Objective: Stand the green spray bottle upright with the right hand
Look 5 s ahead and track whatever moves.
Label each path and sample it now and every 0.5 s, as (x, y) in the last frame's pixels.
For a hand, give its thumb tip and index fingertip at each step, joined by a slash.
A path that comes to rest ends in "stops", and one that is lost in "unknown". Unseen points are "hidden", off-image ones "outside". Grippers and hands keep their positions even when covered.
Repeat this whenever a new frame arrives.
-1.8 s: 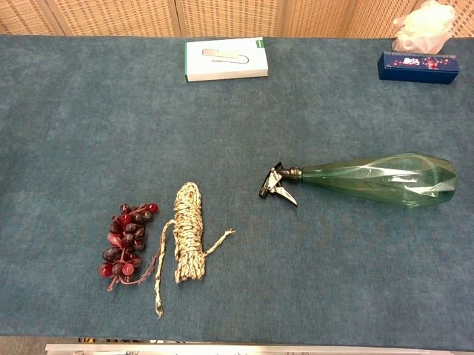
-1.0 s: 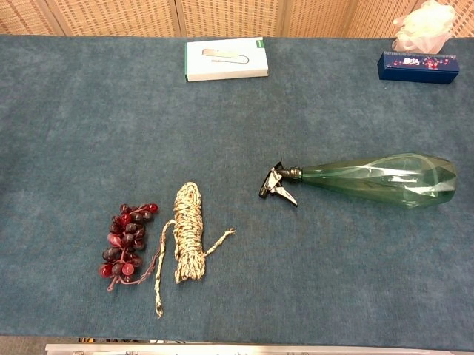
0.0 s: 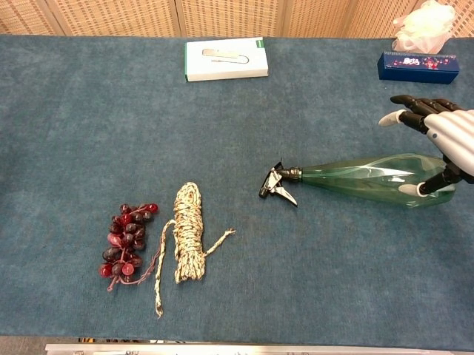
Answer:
green spray bottle: (376, 180) (376, 180) (379, 176) (381, 176) (381, 176) (381, 176) (381, 176) (381, 179) (376, 179) (363, 166) (347, 139)
right robot hand: (400, 189)/(380, 124) (396, 198)/(374, 137) (417, 188)/(399, 127) (423, 186)/(404, 124) (398, 192)/(371, 136) (371, 202)/(338, 151) (361, 206)/(327, 157) (358, 206)/(327, 160) (353, 201)/(331, 160) (342, 185)/(329, 145) (331, 158)/(329, 109)

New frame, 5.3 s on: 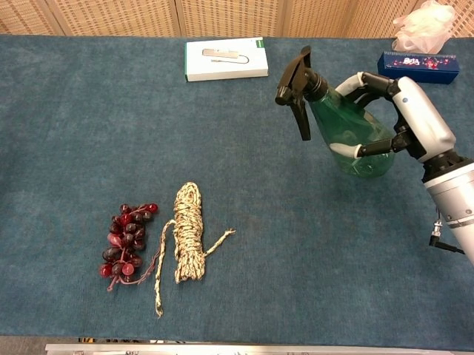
green spray bottle: (344, 125) (361, 115) (375, 114) (386, 115) (393, 119) (399, 124) (402, 128) stops
right robot hand: (331, 146)/(335, 92) (346, 133)/(369, 79) (360, 128)/(393, 78) (373, 127)/(409, 79) (380, 130)/(416, 80) (384, 135)/(419, 79) (386, 139)/(423, 72) (398, 137)/(433, 69) (410, 134)/(440, 75) outside outside

